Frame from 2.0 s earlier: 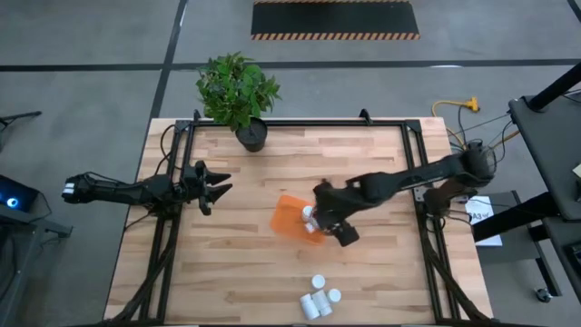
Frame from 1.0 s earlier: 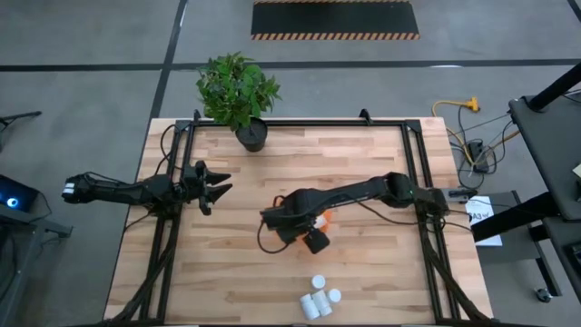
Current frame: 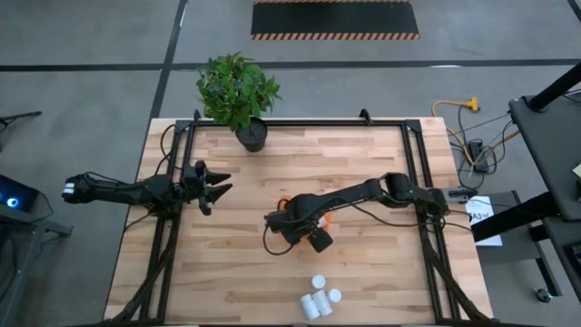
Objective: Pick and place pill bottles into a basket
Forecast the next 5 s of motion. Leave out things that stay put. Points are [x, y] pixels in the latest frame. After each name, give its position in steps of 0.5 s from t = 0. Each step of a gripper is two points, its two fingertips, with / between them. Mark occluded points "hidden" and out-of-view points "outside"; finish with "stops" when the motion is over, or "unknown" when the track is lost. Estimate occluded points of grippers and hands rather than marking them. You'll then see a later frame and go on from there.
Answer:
white pill bottle: [316, 223] hidden hidden hidden [280, 207] [289, 204] [296, 215] [309, 220] [322, 214] [325, 209] [324, 207]
robot's right gripper: [313, 233]/[305, 223] [312, 232]/[308, 226] [292, 229]/[289, 222] [268, 219]/[268, 211] [275, 208]/[276, 201] [285, 200]/[287, 194] [289, 212]/[290, 206] [307, 218]/[308, 212] [322, 209]/[323, 203] [322, 208]/[323, 201] [322, 205]/[324, 197]

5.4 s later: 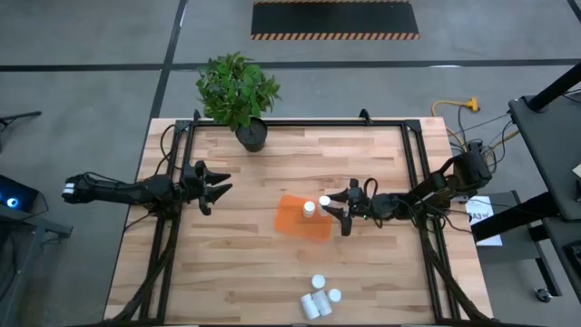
white pill bottle: [324, 205] [317, 226] [312, 222] [312, 222] [311, 223] hidden hidden hidden [304, 214] [324, 228] [337, 240]
robot's right gripper: [322, 206]/[324, 197] [322, 206]/[325, 197] [315, 206]/[317, 197] [308, 229]/[308, 218] [307, 228]/[307, 217] [303, 226]/[304, 215] [307, 226]/[307, 215] [300, 224]/[301, 217] [297, 213]/[298, 206] [320, 226]/[319, 219] [335, 241]/[332, 233]

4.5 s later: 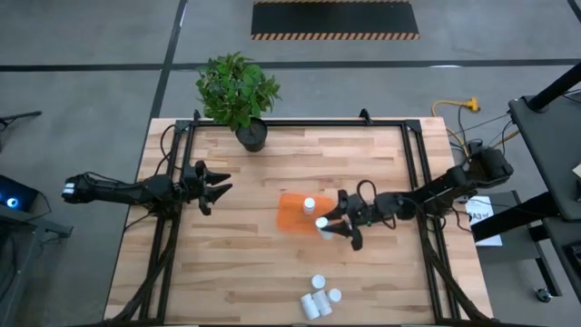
orange plastic basket: [305, 213] [305, 213] [300, 214] [295, 215] [292, 215] [289, 210] [285, 203] stops
white pill bottle: [324, 228] [337, 240] [330, 249] [324, 257] [318, 258] [310, 243] [308, 237] [311, 247] [313, 250] stops
white pill bottle: [309, 206] [309, 206] [306, 207] [303, 208] [301, 208] [300, 204] [296, 197] stops
robot's right gripper: [320, 226]/[319, 219] [335, 241]/[332, 233] [322, 256]/[319, 249] [312, 270]/[308, 263] [317, 260]/[313, 253] [306, 242]/[305, 235] [307, 242]/[305, 235] [310, 252]/[307, 245] [311, 254]/[307, 243] [312, 257]/[307, 245] [316, 262]/[307, 246]

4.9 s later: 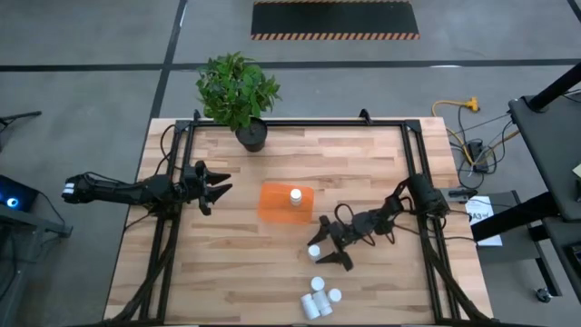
robot's right gripper: [314, 261]/[307, 245] [323, 259]/[315, 241] [332, 253]/[327, 234] [327, 275]/[322, 255] [319, 291]/[316, 270] [315, 301]/[313, 278] [339, 318]/[336, 294] [336, 312]/[339, 289] [325, 314]/[334, 296] [328, 317]/[336, 302] [333, 316]/[339, 305]

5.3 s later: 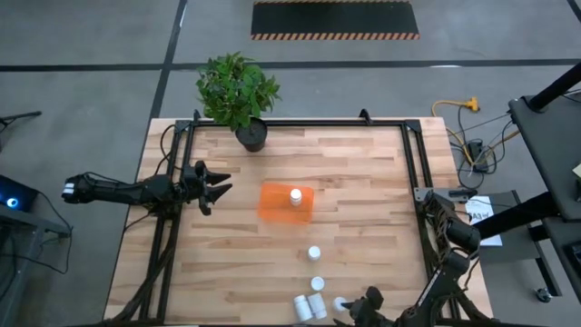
white pill bottle: [340, 303] [340, 304] [340, 304] [340, 304] [340, 305] [341, 298] [337, 261] [333, 223] [322, 199] [307, 199] [303, 204]
robot's right gripper: [333, 318]/[340, 305] [336, 321]/[345, 302] [338, 312]/[347, 295] [338, 312]/[346, 296] [335, 312]/[342, 298] [337, 301]/[342, 293] [337, 261]/[342, 253] [330, 219]/[333, 211] [318, 201]/[320, 193] [300, 201]/[302, 194] [301, 205]/[302, 198]

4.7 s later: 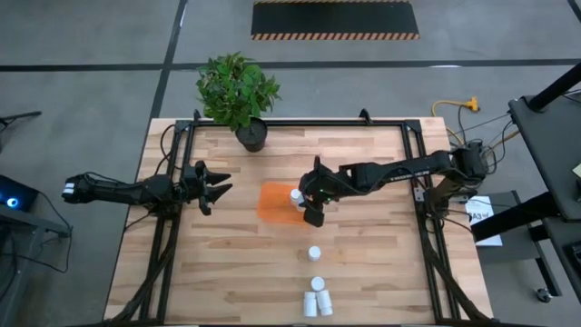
robot's right gripper: [300, 204]/[302, 196] [302, 206]/[303, 199] [303, 205]/[305, 198] [302, 203]/[304, 194] [299, 210]/[301, 200] [315, 248]/[314, 231] [319, 261]/[317, 241] [316, 260]/[313, 240] [312, 262]/[310, 243] [312, 258]/[311, 250] [301, 239]/[300, 231]

